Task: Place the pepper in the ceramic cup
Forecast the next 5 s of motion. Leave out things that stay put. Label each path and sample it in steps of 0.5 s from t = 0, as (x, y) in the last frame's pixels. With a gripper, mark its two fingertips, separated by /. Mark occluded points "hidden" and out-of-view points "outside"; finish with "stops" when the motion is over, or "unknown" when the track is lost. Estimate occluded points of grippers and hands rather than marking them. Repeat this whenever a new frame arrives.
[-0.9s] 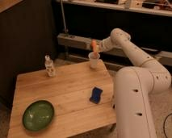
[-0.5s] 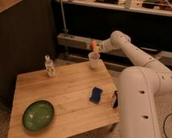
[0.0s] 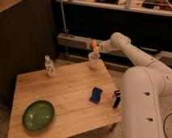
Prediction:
robot's right gripper: (94, 53)/(92, 53) (94, 53)/(92, 53) (94, 53)/(92, 54) (94, 53)/(92, 54) (94, 54)/(92, 55) (94, 54)/(92, 55) (94, 53)/(91, 53) (93, 52)/(91, 53) (93, 53)/(91, 54) (95, 53)/(89, 55) (99, 52)/(86, 55)

